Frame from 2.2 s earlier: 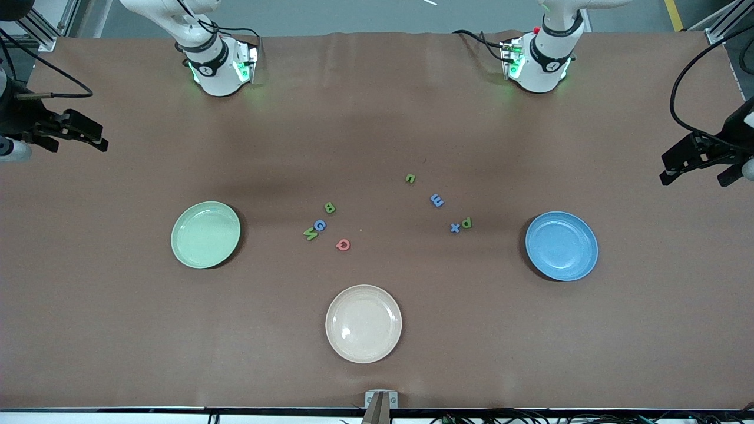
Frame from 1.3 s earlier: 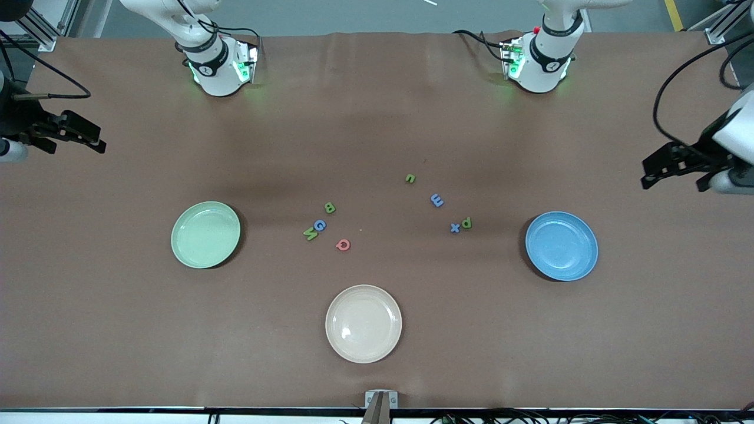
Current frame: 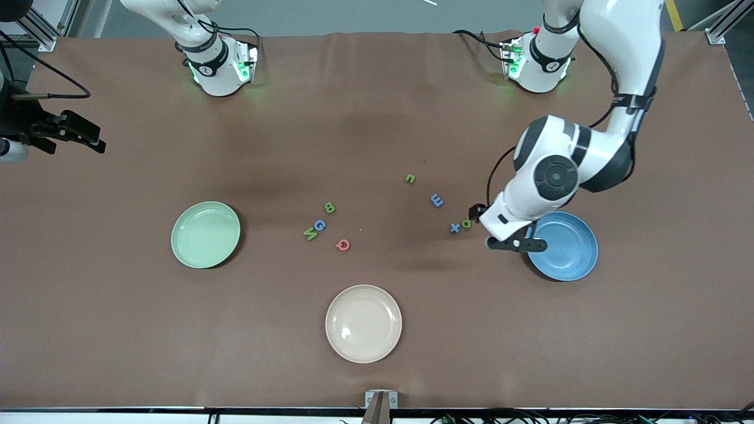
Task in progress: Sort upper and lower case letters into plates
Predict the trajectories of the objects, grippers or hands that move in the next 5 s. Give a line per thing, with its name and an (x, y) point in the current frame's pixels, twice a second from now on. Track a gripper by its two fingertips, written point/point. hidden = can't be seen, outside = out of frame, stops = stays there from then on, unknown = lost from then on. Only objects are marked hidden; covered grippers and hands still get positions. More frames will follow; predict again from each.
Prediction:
robot's left gripper: (476, 220)/(511, 222) (459, 218)/(491, 220) (460, 212)/(490, 214) (457, 217)/(486, 219) (459, 221)/(488, 223) (459, 222)/(489, 225) (462, 225)/(484, 227) (465, 226)/(482, 227) (467, 227)/(480, 228) (468, 227)/(479, 229) (484, 232)/(497, 233)
robot's right gripper: (57, 150)/(103, 149) (57, 150)/(103, 149) (56, 149)/(102, 148) (51, 149)/(98, 148) (57, 156)/(103, 155) (70, 192)/(111, 193) (109, 205)/(143, 215) (202, 220)/(228, 241) (264, 227)/(286, 249) (285, 227)/(304, 248) (295, 224)/(312, 245)

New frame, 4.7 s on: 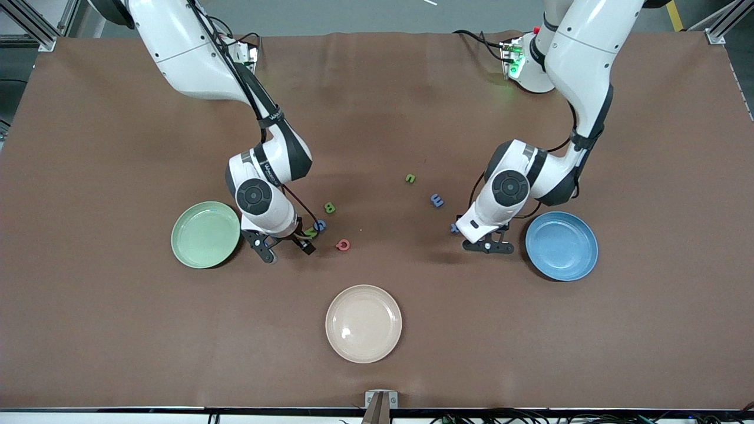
green letter N: (310, 233) (310, 233) (310, 233) (310, 233) (310, 233) (310, 233) hidden (217, 236) (211, 232) (212, 227) (214, 226)
robot's left gripper: (469, 230)/(481, 231) (510, 232)/(523, 234) (562, 236)/(576, 239) (565, 243)/(578, 246) (567, 247)/(579, 250) (566, 247)/(579, 250) (561, 245)/(592, 252) (519, 232)/(555, 235) (466, 219)/(500, 221) (442, 221)/(473, 224) (439, 225)/(465, 228)
robot's right gripper: (290, 226)/(308, 246) (298, 226)/(313, 244) (303, 233)/(309, 240) (304, 233)/(310, 240) (305, 233)/(311, 241) (305, 233)/(313, 242) (295, 235)/(302, 243) (222, 240)/(231, 246) (203, 233)/(212, 238) (204, 227)/(215, 233) (201, 225)/(226, 241)

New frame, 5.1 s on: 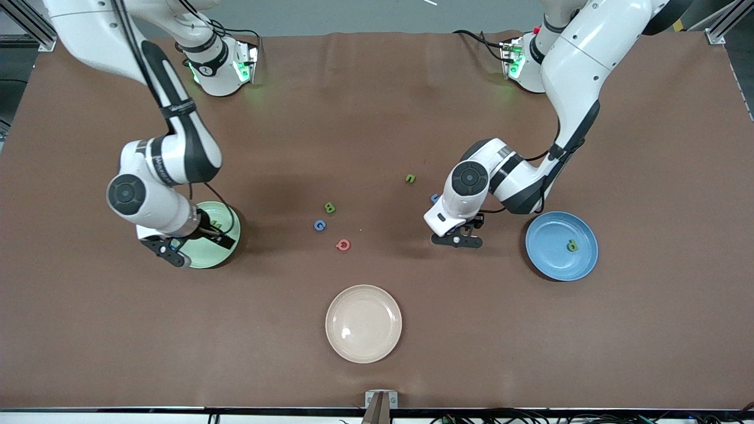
robot's left gripper: (438, 225)/(463, 228) (438, 227)/(463, 229) (442, 227)/(463, 229) (446, 228)/(458, 229) (448, 229)/(457, 230) (458, 231)/(467, 231) (511, 231)/(522, 232) (553, 233)/(563, 235) (561, 233)/(571, 235) (558, 235)/(567, 237) (556, 235)/(565, 238)
robot's right gripper: (207, 226)/(232, 243) (282, 226)/(301, 250) (312, 232)/(324, 260) (333, 235)/(341, 263) (341, 235)/(347, 256) (340, 243)/(344, 253) (291, 248)/(297, 259) (231, 239)/(239, 248) (179, 226)/(188, 232) (180, 225)/(190, 230) (186, 223)/(195, 228)

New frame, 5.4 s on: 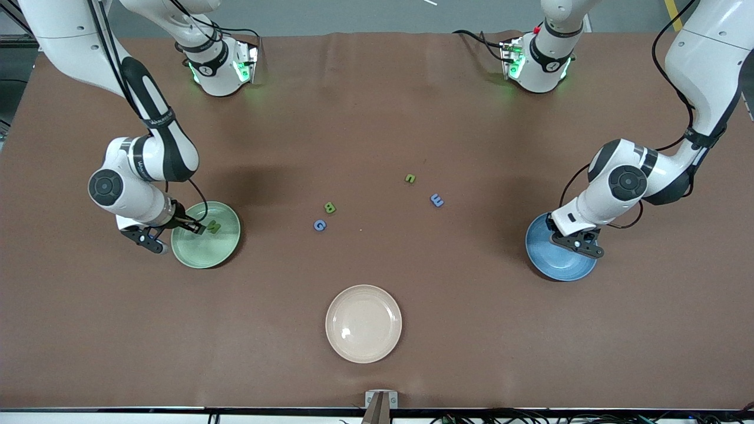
robot's left gripper: (555, 235)/(563, 238) (555, 238)/(571, 244) (529, 222)/(564, 229) (475, 201)/(509, 192) (443, 207)/(472, 194) (430, 210)/(456, 198) (429, 212)/(454, 199) (428, 210)/(450, 198) (428, 207)/(445, 199) (429, 207)/(441, 201) (430, 206)/(437, 202)
robot's right gripper: (187, 221)/(201, 229) (203, 221)/(228, 237) (265, 214)/(287, 235) (297, 218)/(317, 239) (308, 219)/(324, 237) (316, 225)/(323, 232) (313, 225)/(319, 233) (247, 236)/(255, 243) (211, 235)/(220, 240) (217, 230)/(226, 236) (218, 228)/(228, 234)

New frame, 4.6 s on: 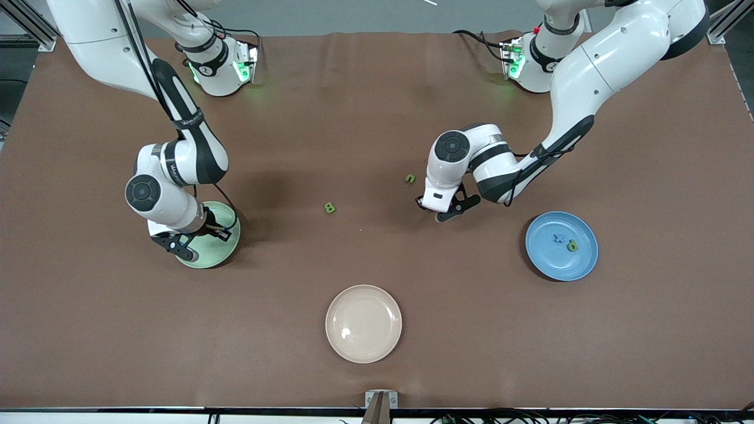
robot's left gripper: (429, 207)/(441, 201) (430, 206)/(437, 202) (433, 209)/(440, 205) (469, 210)/(478, 207) (542, 222)/(552, 222) (551, 239)/(561, 239) (540, 243)/(549, 244) (535, 244)/(545, 244) (534, 246)/(553, 247) (513, 222)/(549, 222) (447, 195)/(482, 187)
robot's right gripper: (217, 230)/(226, 236) (217, 228)/(228, 234) (213, 221)/(238, 237) (264, 210)/(286, 230) (299, 200)/(318, 221) (311, 201)/(327, 219) (319, 199)/(332, 214) (325, 203)/(333, 214) (323, 210)/(329, 218) (249, 245)/(257, 252) (196, 255)/(206, 260)

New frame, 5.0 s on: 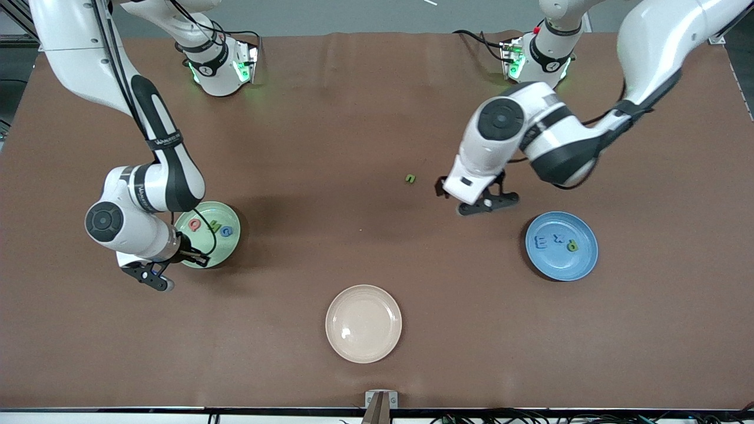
robot's left gripper: (447, 195)/(482, 187) (401, 172)/(434, 169) (382, 175)/(412, 175) (390, 182)/(419, 183) (395, 181)/(423, 183) (396, 181)/(424, 182) (396, 180)/(423, 180) (399, 180)/(419, 180) (404, 182)/(419, 182) stops
robot's right gripper: (197, 255)/(207, 260) (193, 247)/(203, 251) (198, 242)/(208, 246) (186, 245)/(211, 254) (154, 247)/(187, 250) (113, 223)/(149, 224) (75, 212)/(116, 214) (78, 210)/(120, 211) (71, 196)/(114, 198) (77, 179)/(120, 180) (66, 160)/(111, 160)

